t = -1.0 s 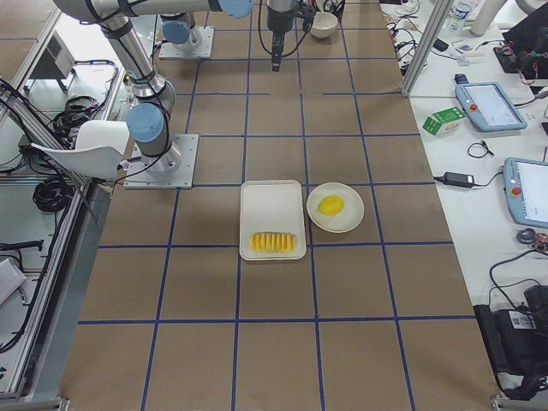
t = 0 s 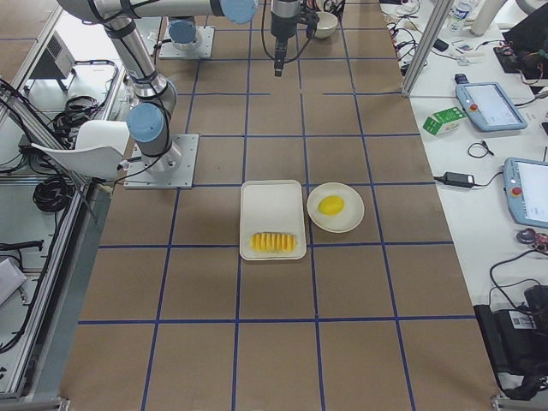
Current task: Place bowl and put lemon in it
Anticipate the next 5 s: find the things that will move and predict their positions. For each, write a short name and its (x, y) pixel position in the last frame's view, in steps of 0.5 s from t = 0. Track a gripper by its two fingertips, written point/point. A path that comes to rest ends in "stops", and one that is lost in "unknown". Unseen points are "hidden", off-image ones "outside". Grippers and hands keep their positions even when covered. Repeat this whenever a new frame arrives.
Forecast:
white bowl: (323, 25) (323, 25) (323, 25) (322, 25) (321, 26) (320, 26) (316, 37) (312, 51) (308, 65) (304, 78) (303, 83)
yellow lemon: (330, 205) (330, 205) (330, 205) (330, 205) (330, 205) (330, 205) (330, 203) (330, 201) (327, 166) (325, 125) (320, 95)
right gripper: (278, 76)/(278, 71) (298, 126)/(297, 119) (317, 175)/(316, 166) (324, 193)/(323, 183) (329, 204)/(327, 192) (333, 214)/(331, 201) (333, 214)/(331, 201) (332, 210)/(330, 198) (328, 174)/(327, 163) (324, 132)/(325, 123) (318, 101)/(320, 93)
left gripper: outside outside (322, 23)/(322, 17) (322, 22)/(322, 17) (321, 22)/(321, 18) (321, 21)/(321, 18) (317, 31)/(317, 29) (312, 45)/(312, 42) (308, 59)/(308, 56) (304, 72)/(304, 69) outside

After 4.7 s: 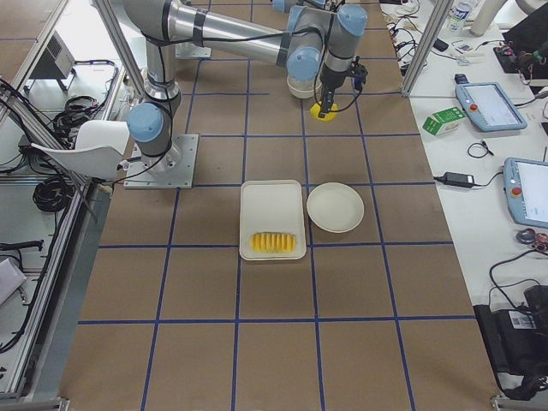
yellow lemon: (324, 111) (318, 86) (313, 70) (308, 72) (304, 75) (303, 80) (302, 84) stops
right gripper: (322, 117)/(324, 109) (316, 92)/(318, 84) (311, 76)/(313, 68) (305, 78)/(308, 71) (302, 81)/(304, 74) (301, 85)/(303, 78) (300, 90)/(302, 82) (299, 85)/(302, 78) (299, 81)/(301, 73) (291, 80)/(293, 73) (281, 80)/(283, 74)

